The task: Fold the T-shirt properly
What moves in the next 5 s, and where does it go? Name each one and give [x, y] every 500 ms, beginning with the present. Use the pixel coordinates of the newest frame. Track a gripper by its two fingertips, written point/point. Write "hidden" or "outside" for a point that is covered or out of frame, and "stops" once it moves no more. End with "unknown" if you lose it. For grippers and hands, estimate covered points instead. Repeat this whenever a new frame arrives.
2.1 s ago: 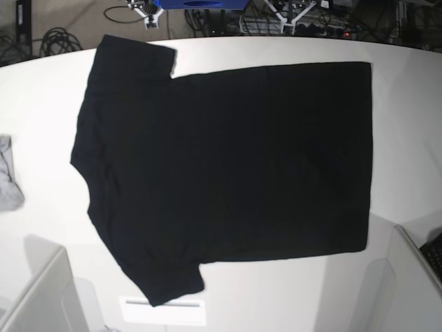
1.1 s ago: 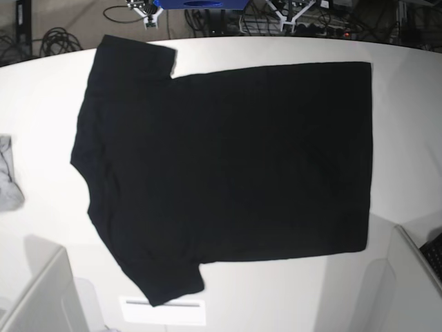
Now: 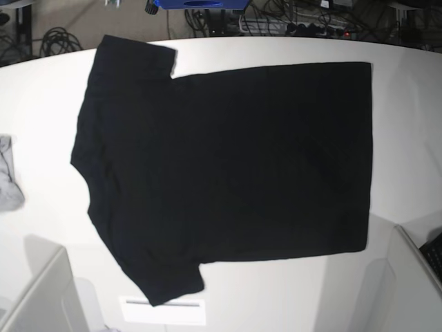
robot's left gripper: outside [363, 10]/[362, 10] [381, 39]/[381, 39] [382, 42]/[378, 42] [377, 54]/[372, 55] [381, 59]/[377, 61] [385, 50]/[382, 53] [386, 57]/[376, 62] [372, 69]/[363, 75] [361, 74]/[360, 74] [367, 63]/[366, 63]
robot's right gripper: outside [71, 39]/[71, 39] [78, 91]/[65, 79] [80, 85]/[75, 72] [97, 85]/[88, 75] [98, 81]/[93, 75] [99, 80]/[99, 79] [98, 80]/[98, 79] [98, 80]/[98, 80] [98, 79]/[98, 79] [98, 63]/[98, 63]

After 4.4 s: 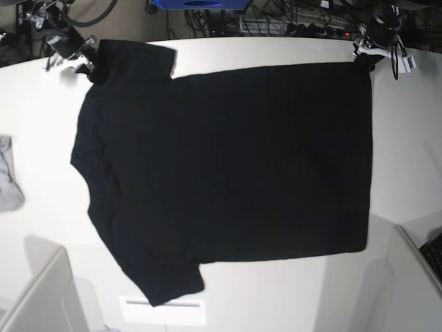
black T-shirt: [220, 167] [222, 160] [224, 166] [224, 178] [225, 186] [225, 190] stops
robot's left gripper: [362, 74]/[360, 75] [365, 65]/[364, 65] [380, 75]/[379, 75] [384, 100]/[383, 100] [389, 124]/[389, 125] [377, 142]/[377, 142] [382, 155]/[381, 156] [379, 155]/[379, 155] [376, 161]/[375, 162] [389, 159]/[375, 169] [399, 108]/[389, 122]
robot's right gripper: [98, 79]/[98, 79] [96, 68]/[96, 68] [91, 89]/[90, 88] [85, 144]/[85, 144] [95, 162]/[95, 162] [96, 181]/[96, 180] [102, 187]/[101, 186] [101, 190]/[101, 190] [102, 193]/[102, 193] [101, 193]/[93, 183] [90, 130]/[83, 118]

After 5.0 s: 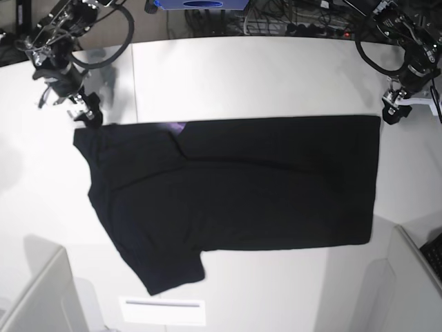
black T-shirt: [224, 190] [224, 190] [224, 190] [225, 190] [227, 183] [230, 156] [233, 130] [233, 124] stops
robot's left gripper: [399, 108]/[389, 122] [387, 121]/[379, 136] [374, 134]/[373, 135] [374, 134]/[374, 135] [388, 121]/[387, 121] [396, 90]/[395, 90] [394, 72]/[393, 73] [395, 69]/[394, 70] [433, 74]/[416, 88] [426, 115]/[426, 115] [422, 110]/[422, 110]
robot's right gripper: [90, 130]/[83, 118] [88, 128]/[82, 116] [87, 142]/[84, 125] [86, 147]/[84, 129] [88, 127]/[88, 126] [90, 76]/[90, 76] [87, 65]/[87, 65] [88, 66]/[87, 64] [59, 88]/[53, 72] [106, 212]/[94, 196] [123, 226]/[105, 216]

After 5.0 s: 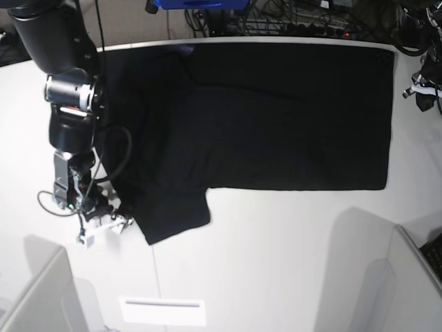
black T-shirt: [233, 124] [233, 124] [233, 124] [233, 124] [233, 124] [233, 124] [233, 124] [235, 123] [238, 119] [234, 107] [235, 97]
robot's left gripper: [422, 110]/[422, 110] [421, 108]/[421, 108] [421, 111]/[421, 111] [429, 141]/[412, 152] [402, 179]/[390, 186] [393, 184]/[381, 191] [379, 188]/[374, 190] [378, 184]/[377, 185] [400, 186]/[399, 186] [395, 150]/[395, 150] [400, 130]/[400, 130]
robot's right gripper: [123, 226]/[105, 216] [139, 222]/[124, 217] [139, 218]/[134, 216] [137, 217]/[136, 216] [137, 217]/[137, 216] [137, 216]/[137, 216] [137, 216]/[137, 216] [134, 209]/[133, 209] [130, 218]/[129, 218] [103, 198]/[103, 198] [96, 136]/[96, 136]

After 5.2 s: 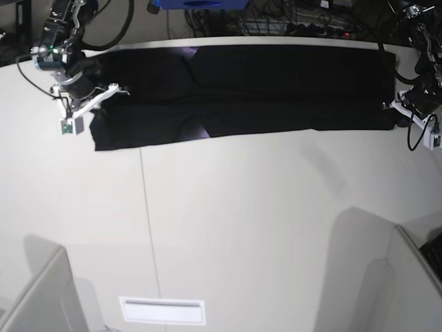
black T-shirt: [236, 93] [236, 89] [236, 89] [236, 89] [232, 97] [225, 110] [217, 118] [216, 118] [216, 118] [216, 118] [226, 116]
robot's left gripper: [399, 125]/[398, 125] [398, 119]/[397, 119] [396, 106]/[395, 106] [420, 110]/[397, 113] [373, 105]/[373, 105] [349, 127]/[349, 127] [343, 126]/[343, 126] [391, 128]/[390, 128] [388, 118]/[366, 127] [361, 124]/[357, 126] [378, 134]/[376, 135]
robot's right gripper: [104, 121]/[104, 121] [94, 97]/[94, 97] [100, 91]/[100, 91] [89, 91]/[80, 87] [108, 101]/[108, 101] [106, 110]/[106, 110] [86, 116]/[86, 116] [80, 130]/[80, 130] [98, 125]/[98, 125] stops

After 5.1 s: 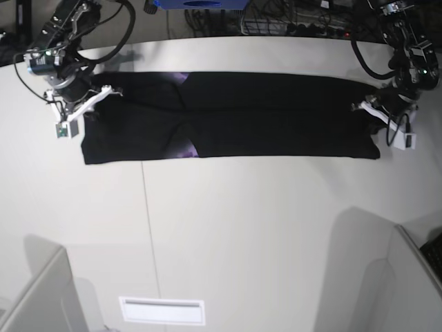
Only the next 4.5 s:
black T-shirt: [228, 116] [206, 116] [197, 116] stops
robot's left gripper: [365, 134]/[362, 134] [282, 131]/[280, 130] [259, 135]/[256, 135] [252, 132]/[249, 131] [251, 131]/[249, 131] [249, 127]/[247, 127] [249, 132]/[246, 132] [247, 131]/[236, 130] [278, 138]/[278, 138] [356, 112]/[356, 112]
robot's right gripper: [98, 124]/[98, 124] [97, 127]/[97, 127] [96, 130]/[96, 130] [96, 130]/[95, 130] [96, 130]/[96, 130] [95, 132]/[95, 132] [95, 132]/[95, 132] [96, 133]/[96, 132] [85, 137]/[64, 132] [92, 137]/[75, 130]

